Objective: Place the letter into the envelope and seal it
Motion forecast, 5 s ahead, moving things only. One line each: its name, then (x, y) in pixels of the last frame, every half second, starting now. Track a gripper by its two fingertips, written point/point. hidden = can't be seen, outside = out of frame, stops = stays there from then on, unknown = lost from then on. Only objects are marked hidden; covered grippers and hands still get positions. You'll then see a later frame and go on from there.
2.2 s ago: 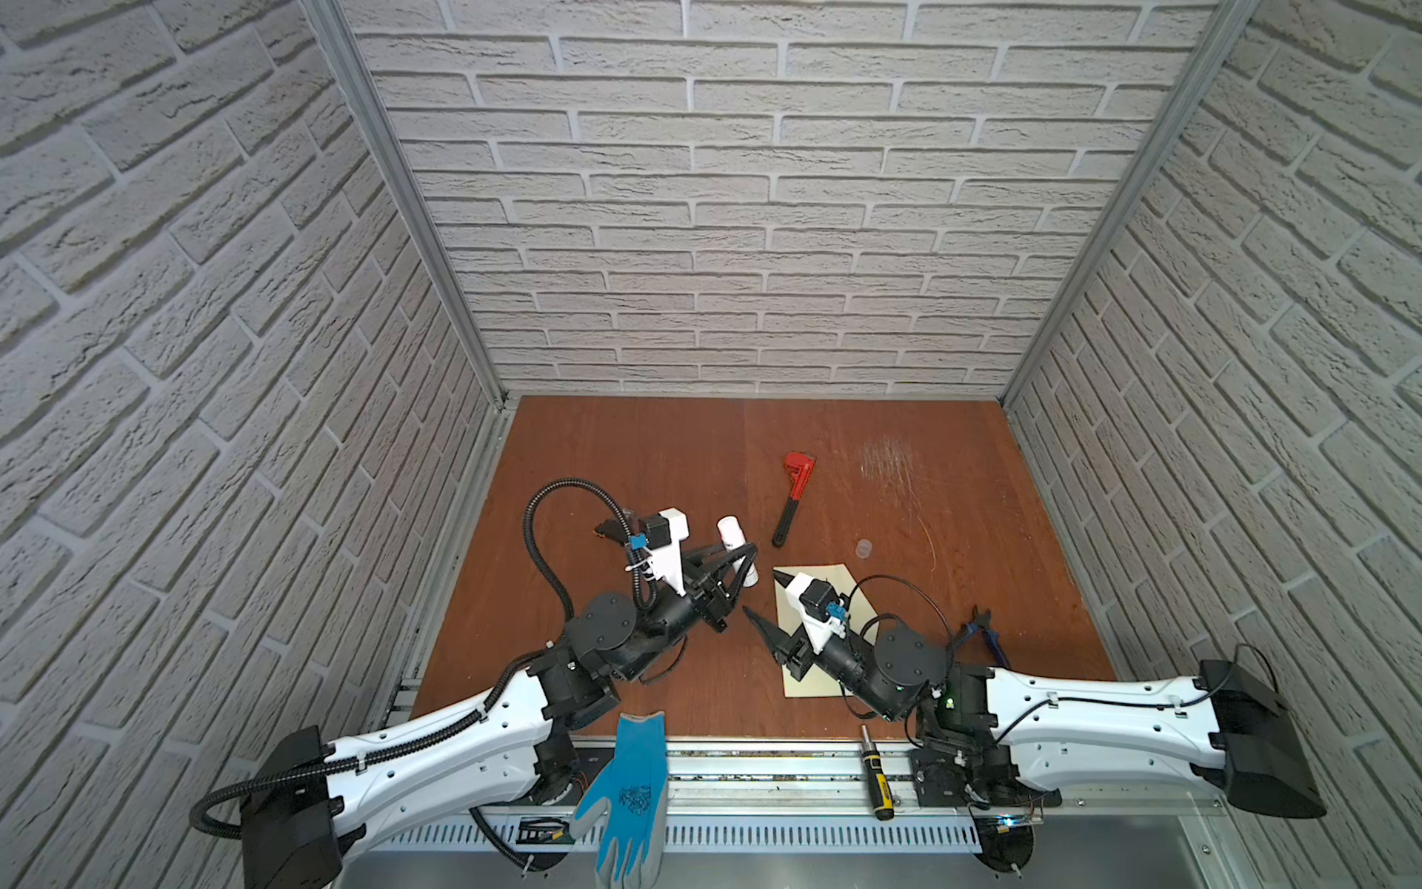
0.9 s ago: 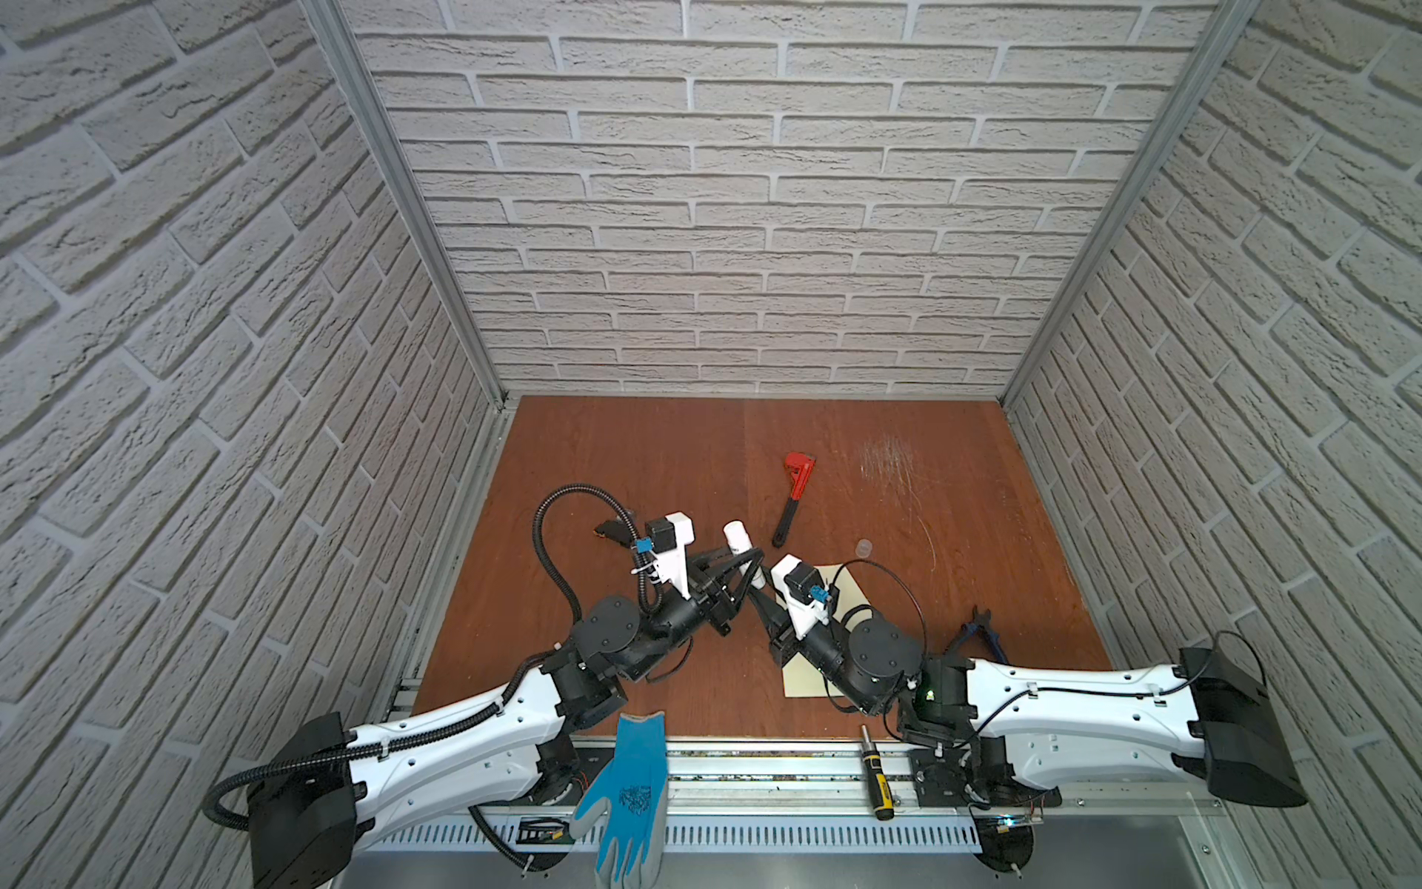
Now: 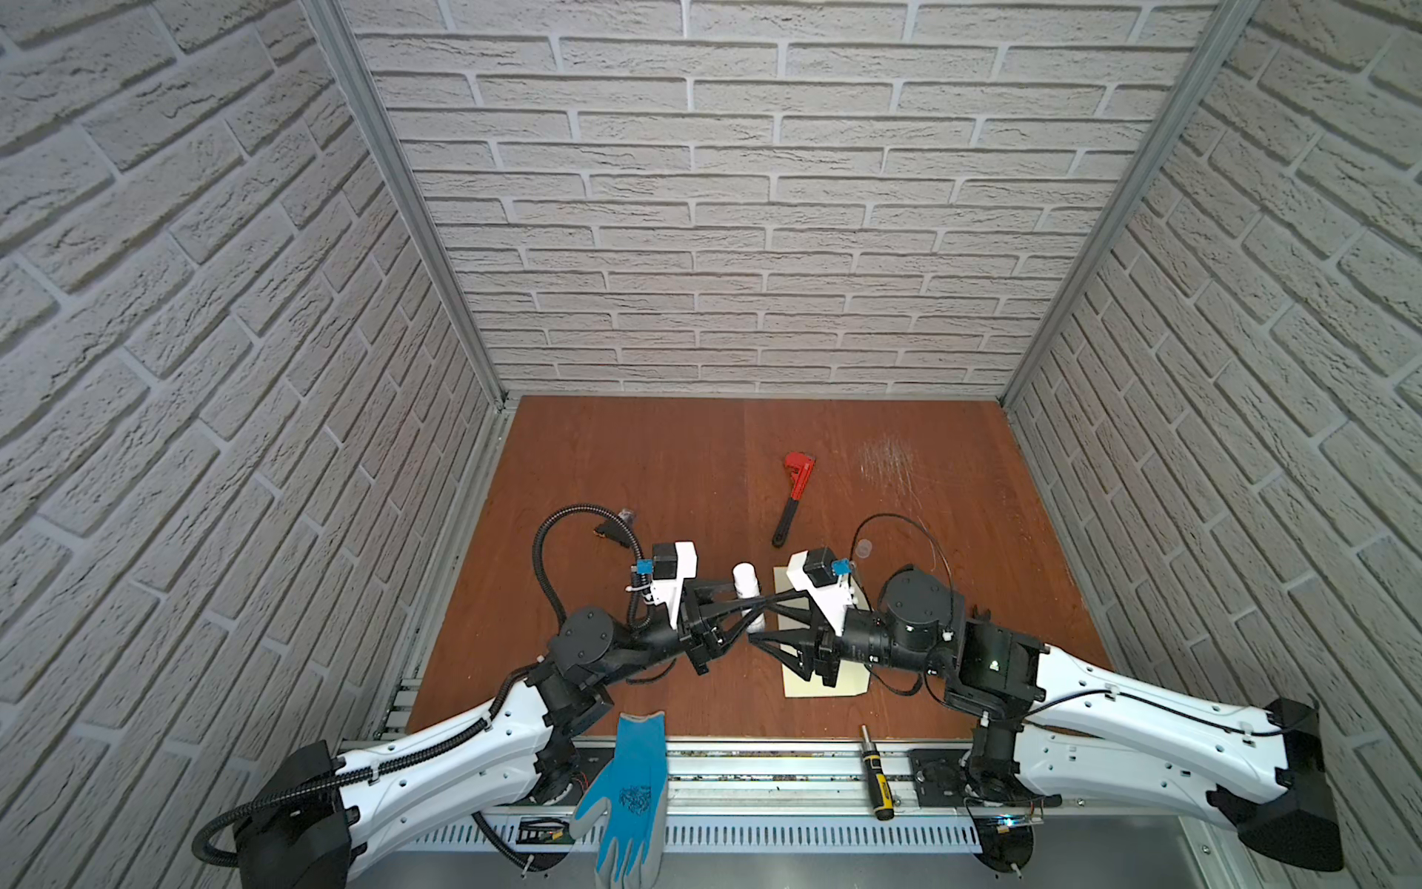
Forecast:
white glue stick: (751, 598) (726, 560) (730, 551) (724, 552) (737, 556) (743, 556) (747, 557) (753, 562) (757, 612) (729, 582) (734, 560)
left gripper: (764, 598)/(767, 609) (740, 553)/(744, 562) (743, 544)/(748, 553) (737, 543)/(744, 552) (750, 549)/(754, 558) (755, 552)/(759, 561) (759, 555)/(762, 564) (764, 558)/(766, 569) (773, 614)/(773, 625) (742, 583)/(746, 592) (747, 556)/(752, 565)
right gripper: (747, 636)/(762, 600) (722, 640)/(753, 591) (725, 617)/(754, 573) (741, 595)/(775, 570) (737, 607)/(770, 572) (745, 595)/(762, 570) (749, 590)/(762, 572) (755, 593)/(766, 575) (753, 645)/(771, 623) (753, 639)/(777, 596) (737, 607)/(771, 573)

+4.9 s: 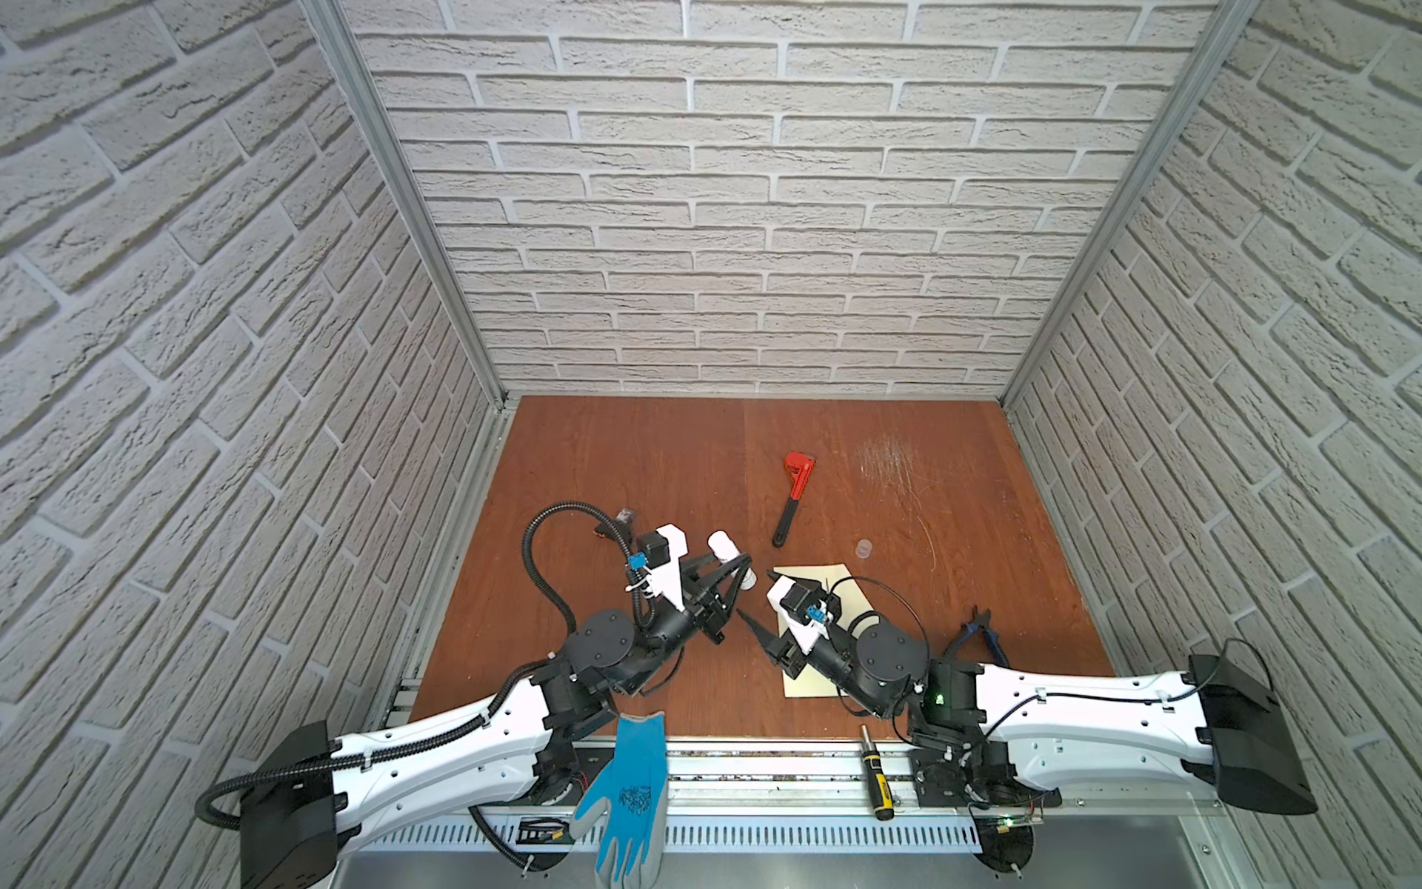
white glue stick: (733, 560) (740, 560) (749, 560) (757, 565) (764, 580) (769, 611) (744, 564) (752, 562) stops
left gripper: (747, 556)/(751, 565) (753, 556)/(758, 565) (760, 556)/(762, 565) (767, 562)/(770, 571) (774, 578)/(778, 587) (784, 613)/(787, 622) (757, 560)/(761, 569) (765, 558)/(768, 567) stops
right gripper: (735, 609)/(771, 573) (747, 596)/(769, 573) (751, 587)/(764, 573) (755, 595)/(771, 579) (758, 615)/(778, 593) (758, 658)/(784, 625) (744, 630)/(774, 594) (753, 597)/(775, 572) (760, 588)/(772, 573) stops

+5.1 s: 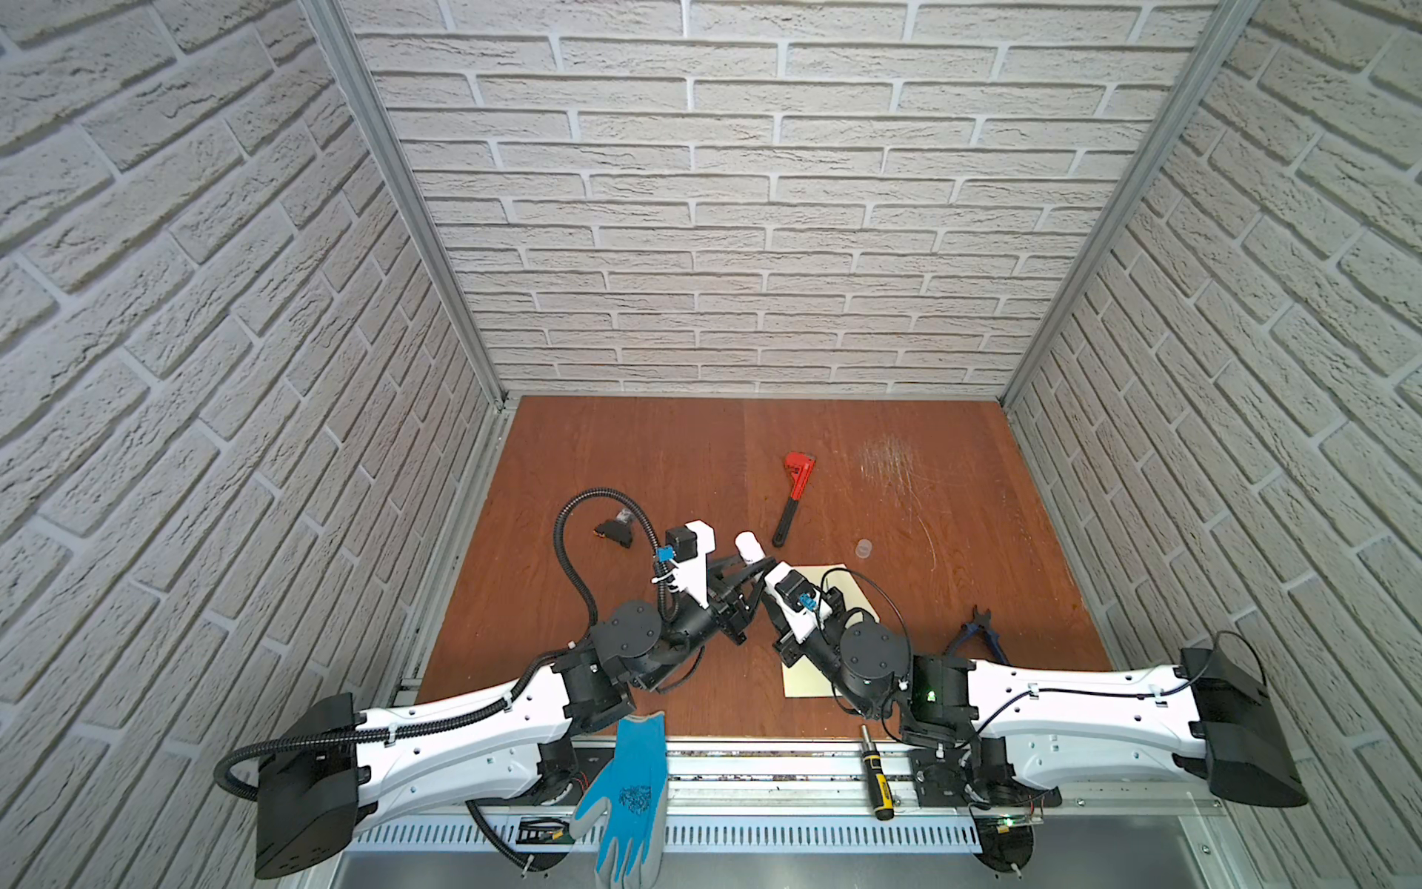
white glue stick: (760, 560) (760, 607) (760, 613) (749, 577) (746, 556) (753, 555) (755, 550) (760, 552) (766, 554) (776, 549) (795, 531)
left gripper: (771, 558)/(773, 567) (773, 609)/(775, 618) (775, 618)/(778, 627) (763, 578)/(767, 586) (760, 554)/(764, 563) (767, 550)/(770, 561) (768, 541)/(770, 554) (771, 542)/(774, 557) (774, 544)/(778, 559) (770, 545)/(775, 559) (755, 545)/(762, 558)
right gripper: (760, 587)/(771, 573) (755, 636)/(778, 616) (751, 656)/(775, 622) (745, 635)/(774, 597) (746, 613)/(777, 576) (755, 591)/(786, 562) (759, 579)/(788, 558) (762, 578)/(787, 560) (765, 577)/(785, 561) (772, 566)/(791, 554) (787, 542)/(807, 533)

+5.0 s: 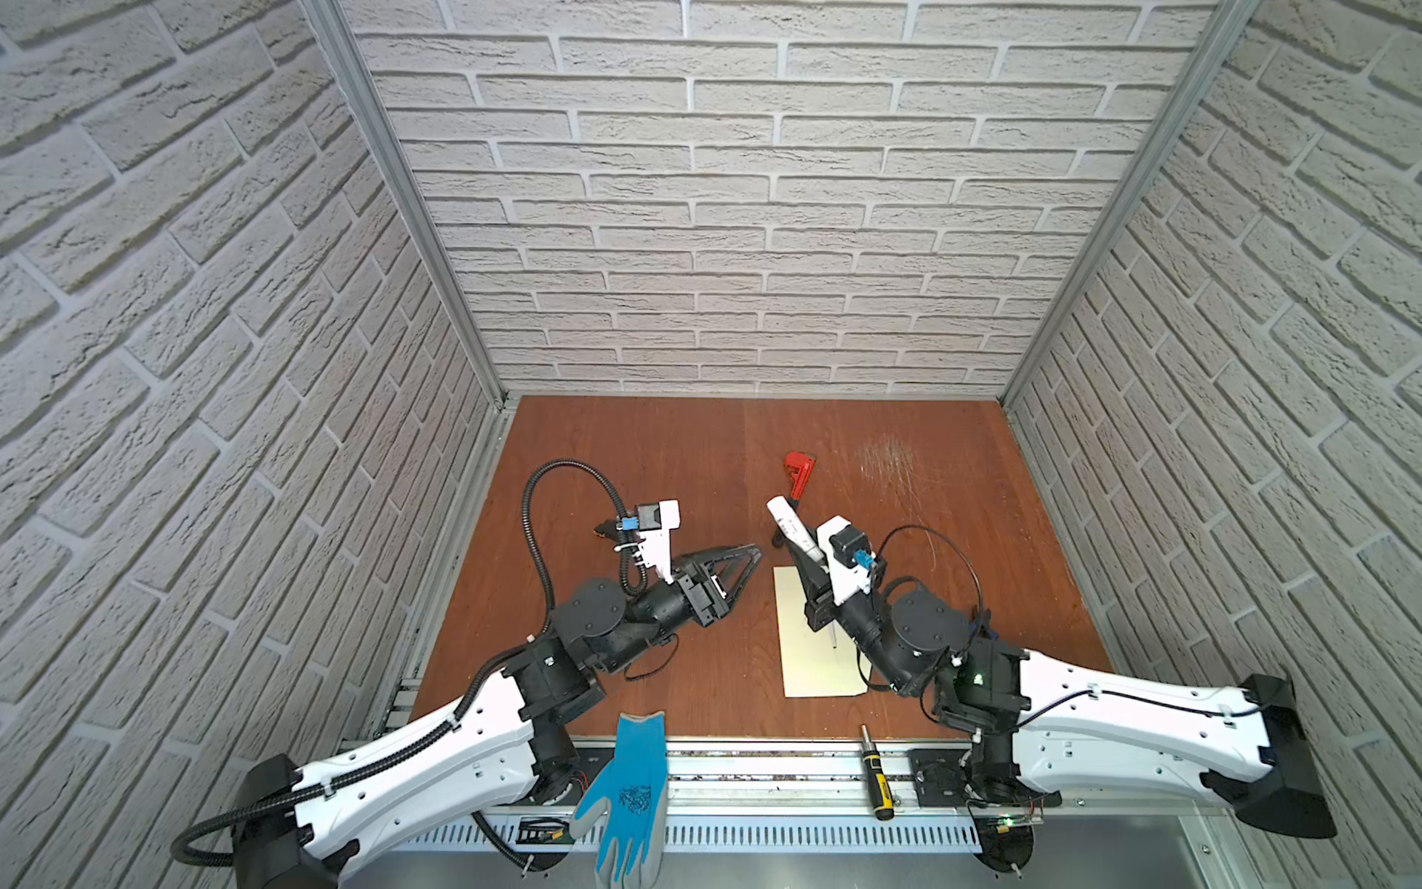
white glue stick: (795, 531) hidden hidden hidden hidden (811, 618) (811, 618) (812, 615) (815, 612) (818, 611) (827, 606)
left gripper: (755, 545)/(762, 558) (739, 570)/(740, 584) (758, 593)/(755, 609) (781, 606)/(778, 619) (791, 612)/(786, 626) (796, 615)/(792, 628) stops
right gripper: (787, 542)/(807, 533) (822, 603)/(838, 598) (822, 613)/(839, 609) (814, 613)/(831, 611) (809, 620)/(827, 618) (804, 620)/(821, 620) (802, 620)/(820, 620) (803, 617)/(821, 617) (806, 615)/(825, 615) (809, 613)/(829, 613) (818, 609)/(838, 608)

